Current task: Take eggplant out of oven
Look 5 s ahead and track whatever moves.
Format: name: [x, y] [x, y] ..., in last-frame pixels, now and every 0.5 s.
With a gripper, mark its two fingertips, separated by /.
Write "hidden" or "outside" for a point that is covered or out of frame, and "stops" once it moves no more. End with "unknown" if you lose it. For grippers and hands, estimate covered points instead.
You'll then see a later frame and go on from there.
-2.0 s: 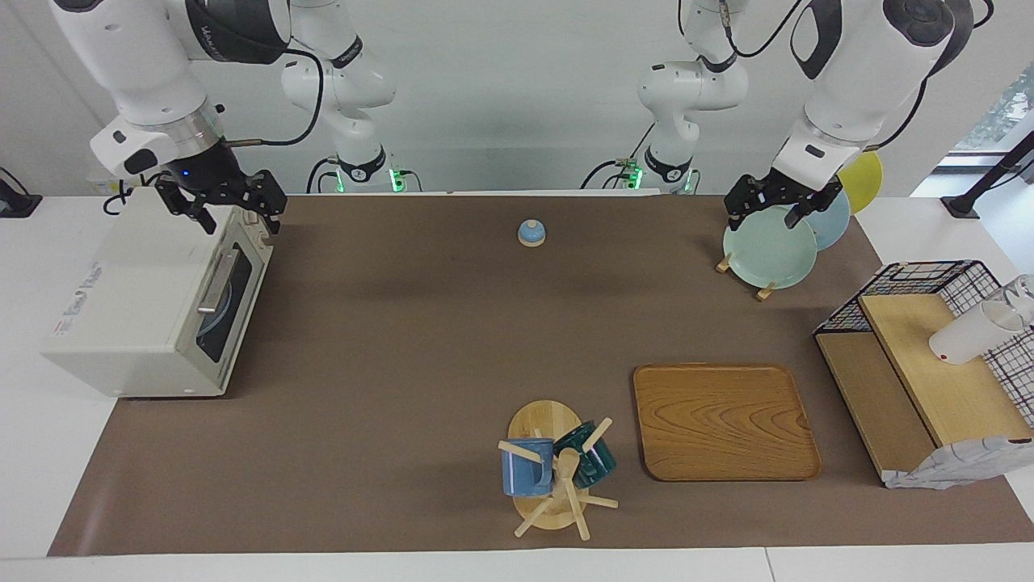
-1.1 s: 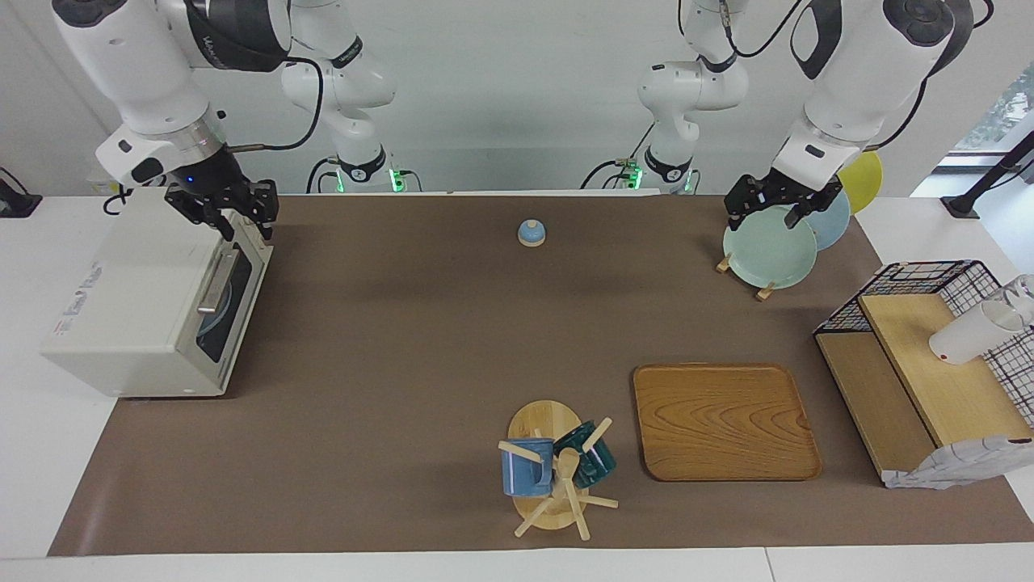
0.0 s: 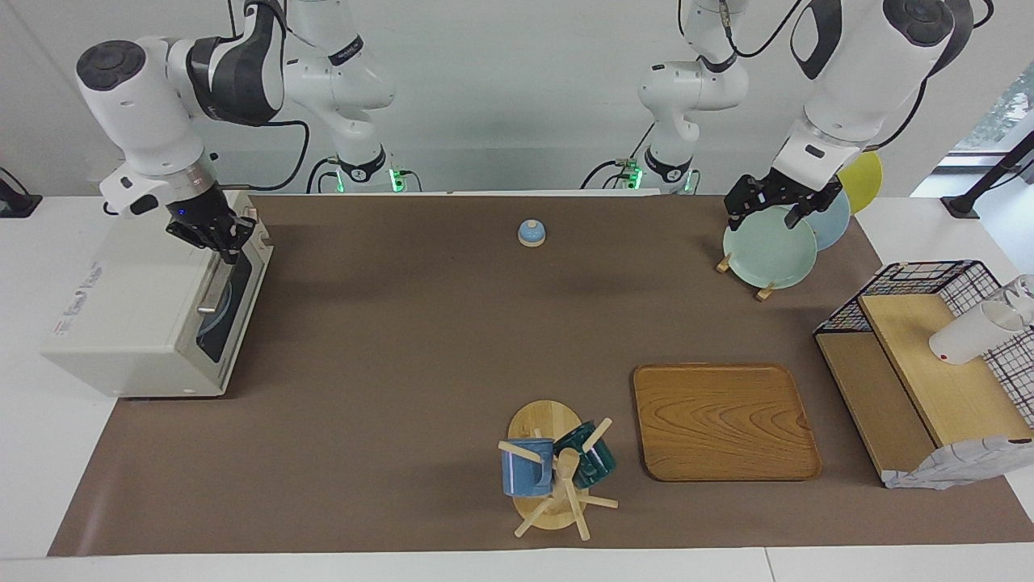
oven door: [228, 302] [228, 302] [228, 302] [233, 302] [247, 305] [267, 315] [280, 326] stops
light blue plate: [228, 304] [228, 304] [227, 304] [217, 304] [208, 304] [217, 304] [233, 305] [236, 306] [236, 306] [240, 307] [263, 316]
dark purple eggplant: hidden hidden hidden hidden hidden hidden [241, 314] [241, 314] [241, 314] [247, 314] [270, 317]
robot's right gripper: [231, 260]/[232, 260] [228, 263]/[229, 263] [228, 269]/[228, 269] [242, 270]/[243, 270] [277, 287]/[277, 287] [309, 317]/[309, 317] [326, 328]/[326, 328] [303, 312]/[316, 312] [279, 310]/[298, 310] [288, 313]/[300, 312] [310, 305]/[312, 304]

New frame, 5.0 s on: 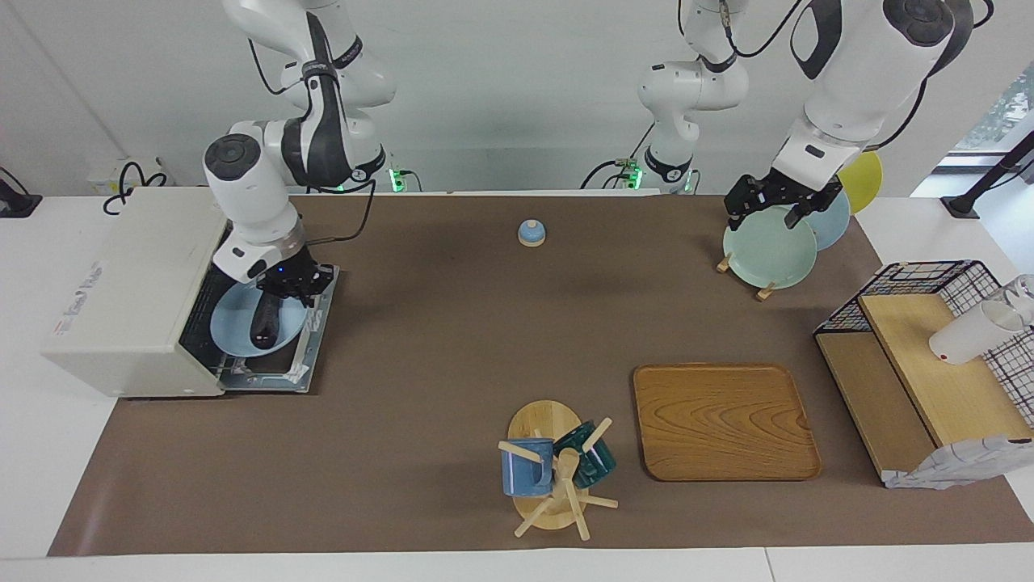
oven door: [283, 328] [283, 328] [283, 328] [283, 328] [283, 328] [283, 328] [283, 328] [281, 327] [278, 324] [267, 317] [242, 303]
light blue plate: [258, 317] [376, 308] [494, 320] [534, 315] [540, 323] stops
dark purple eggplant: [267, 317] [362, 312] [478, 323] [520, 316] [525, 322] stops
robot's left gripper: [737, 226]/[788, 223] [737, 226]/[788, 223] [737, 226]/[788, 223] [737, 226]/[788, 223] [737, 226]/[788, 223] [737, 226]/[788, 223] [737, 226]/[788, 223] [714, 228]/[767, 228] [625, 260]/[675, 262] [541, 310]/[587, 314] [510, 330]/[553, 333]
robot's right gripper: [307, 305]/[310, 304] [427, 292]/[428, 292] [538, 314]/[539, 314] [579, 306]/[580, 306] [582, 314]/[594, 314] [504, 312]/[510, 311] [385, 348]/[385, 348] [331, 337]/[331, 337] [326, 337]/[326, 337] [306, 324]/[307, 324] [255, 302]/[256, 302]

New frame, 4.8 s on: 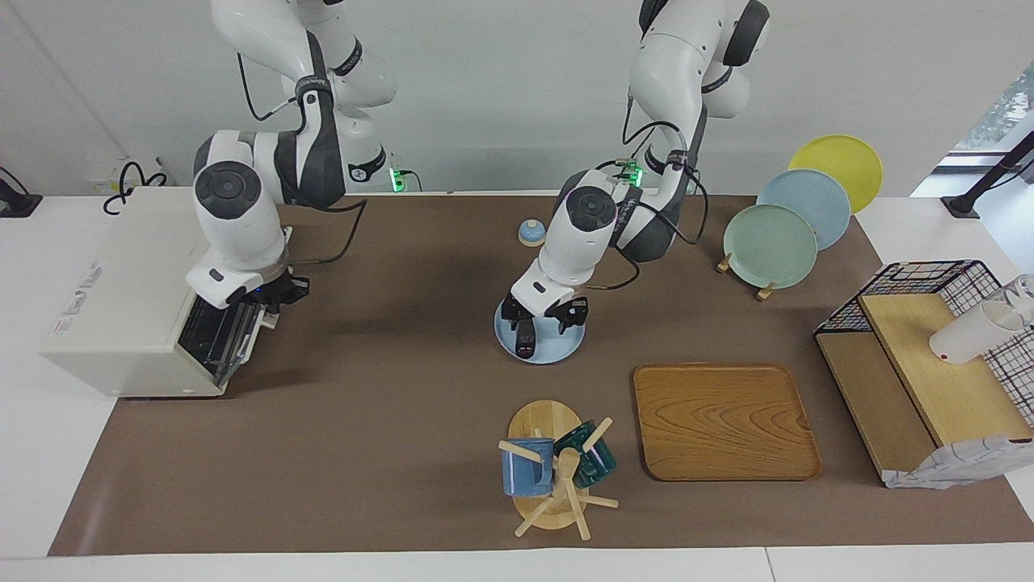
dark purple eggplant: [525, 323] [525, 323] [541, 328] [625, 343] [705, 380] [735, 409] stops
robot's left gripper: [513, 329]/[557, 332] [503, 325]/[545, 329] [512, 329]/[535, 331] [569, 338]/[585, 338] [703, 385]/[718, 383] [727, 416]/[743, 416] [742, 394]/[786, 393] [772, 275]/[824, 275] [743, 224]/[792, 222] [737, 217]/[788, 214] [734, 214]/[785, 212]
robot's right gripper: [272, 308]/[272, 308] [224, 287]/[225, 287] [221, 259]/[255, 257] [209, 260]/[268, 254] [209, 237]/[269, 232] stops

